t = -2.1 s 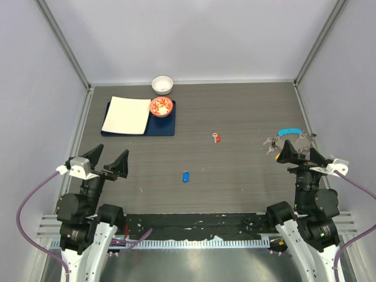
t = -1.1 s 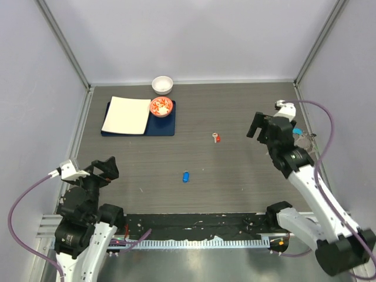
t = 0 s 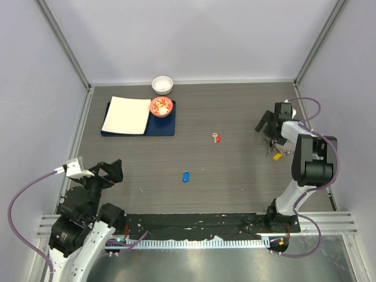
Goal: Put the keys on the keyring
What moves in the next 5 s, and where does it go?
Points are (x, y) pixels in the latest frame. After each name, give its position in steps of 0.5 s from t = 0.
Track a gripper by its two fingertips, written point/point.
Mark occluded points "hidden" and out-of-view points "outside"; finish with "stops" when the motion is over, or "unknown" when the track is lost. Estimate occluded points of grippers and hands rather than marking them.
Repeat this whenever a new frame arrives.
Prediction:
large keyring with blue handle: (286, 142) (264, 143) (258, 143) (258, 143) (258, 143) (258, 143) (259, 144) (260, 144) (261, 144) stops
robot's right gripper: (258, 132)/(274, 141) (240, 129)/(257, 135) (266, 142)/(278, 150) (266, 148)/(272, 152) (266, 149)/(271, 153) (264, 150)/(269, 153) (264, 151)/(266, 152) (267, 151)/(268, 152) (270, 151)/(274, 154) (274, 153)/(278, 156) (270, 158)/(273, 161)

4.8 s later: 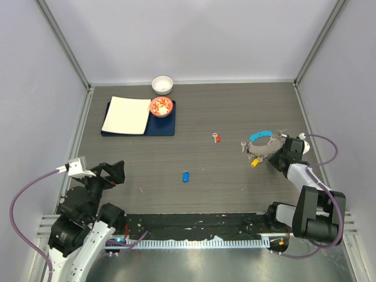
large keyring with blue handle: (263, 145) (263, 145) (263, 145) (263, 144) (264, 144) (265, 144) (258, 141) (246, 139) (231, 158) (225, 176) (223, 174)
robot's left gripper: (102, 165)/(122, 160) (102, 165)/(122, 160) (102, 165)/(122, 160) (102, 165)/(122, 160) (102, 165)/(122, 160) (102, 165)/(122, 160) (108, 162)/(128, 160) (140, 143)/(159, 150) (164, 129)/(180, 139) (192, 134)/(202, 150) (212, 145)/(214, 160)
robot's right gripper: (271, 160)/(274, 163) (270, 155)/(273, 158) (271, 155)/(273, 158) (269, 155)/(272, 157) (269, 155)/(271, 156) (271, 155)/(271, 156) (269, 142)/(269, 143) (253, 133)/(253, 132) (236, 151)/(237, 151) (229, 164)/(229, 164) (226, 164)/(226, 164)

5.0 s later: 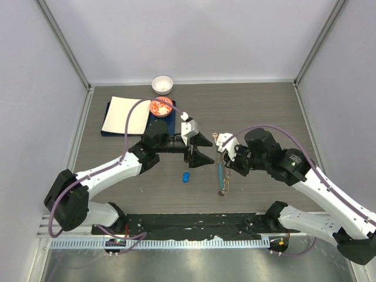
large keyring with blue handle: (223, 173) (218, 178) (218, 177) (219, 177) (223, 179) (222, 177) (211, 158) (175, 142) (150, 154) (143, 159) (141, 159)
robot's left gripper: (213, 146)/(214, 161) (221, 155)/(221, 163) (223, 160)/(222, 165) (226, 164)/(225, 166) (225, 166)/(225, 167) (222, 165)/(222, 165) (209, 148)/(209, 148) (171, 130)/(171, 130) (139, 145)/(139, 145) (134, 149)/(134, 149) (134, 149)/(134, 149)
robot's right gripper: (226, 165)/(226, 165) (225, 165)/(225, 164) (225, 165)/(226, 165) (226, 166)/(226, 166) (227, 167)/(227, 166) (223, 167)/(228, 157) (218, 159)/(231, 141) (208, 153)/(221, 139) (195, 167)/(204, 162) (188, 170)/(193, 169) (188, 172)/(192, 171)

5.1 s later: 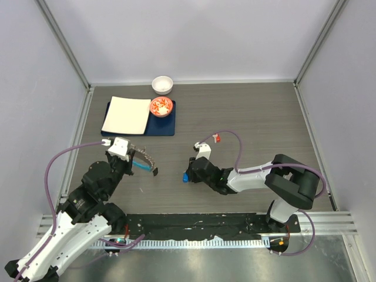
large keyring with blue handle: (140, 159) (142, 158) (144, 156) (154, 159) (172, 164) (188, 169) (194, 172) (197, 174) (199, 175) stops
key with blue tag: (186, 177) (185, 177) (183, 175) (189, 167) (200, 163) (210, 160) (206, 165) (204, 170) stops
robot's left gripper: (134, 149)/(134, 149) (134, 150)/(134, 150) (134, 150)/(134, 150) (145, 154)/(145, 154) (167, 160)/(167, 160) (187, 160)/(187, 160) (194, 164)/(194, 164) (197, 165)/(197, 165) (197, 166)/(197, 166) (197, 166)/(197, 166) (195, 171)/(195, 171)
robot's right gripper: (187, 172)/(191, 171) (186, 171)/(189, 171) (187, 171)/(187, 171) (188, 166)/(188, 166) (203, 156)/(203, 156) (212, 158)/(212, 157) (208, 162)/(208, 161) (204, 166)/(204, 166) stops

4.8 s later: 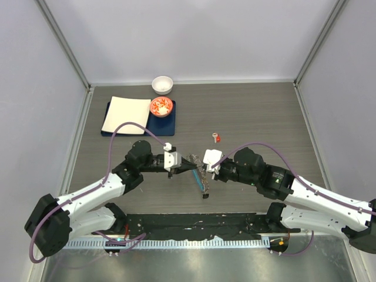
large keyring with blue handle: (200, 175) (194, 181) (193, 184) stops
key with blue tag: (204, 169) (202, 173) (199, 176) stops
robot's left gripper: (197, 166)/(197, 166) (192, 178)/(192, 178) stops
robot's right gripper: (204, 166)/(204, 166) (203, 171)/(203, 170) (200, 175)/(200, 175) (199, 178)/(199, 177) stops

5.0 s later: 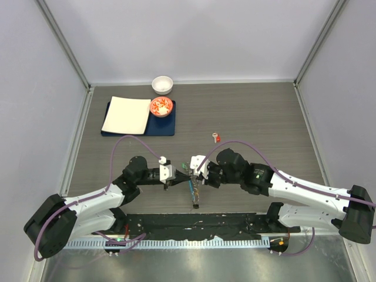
robot's left gripper: (191, 178)/(191, 178) (191, 180)/(191, 180) (191, 179)/(191, 179) (191, 176)/(191, 176) (189, 171)/(189, 171) (188, 170)/(188, 170) (187, 163)/(189, 169) (188, 164)/(192, 175) (196, 172)/(196, 179) (197, 176)/(197, 176) (195, 172)/(195, 172)

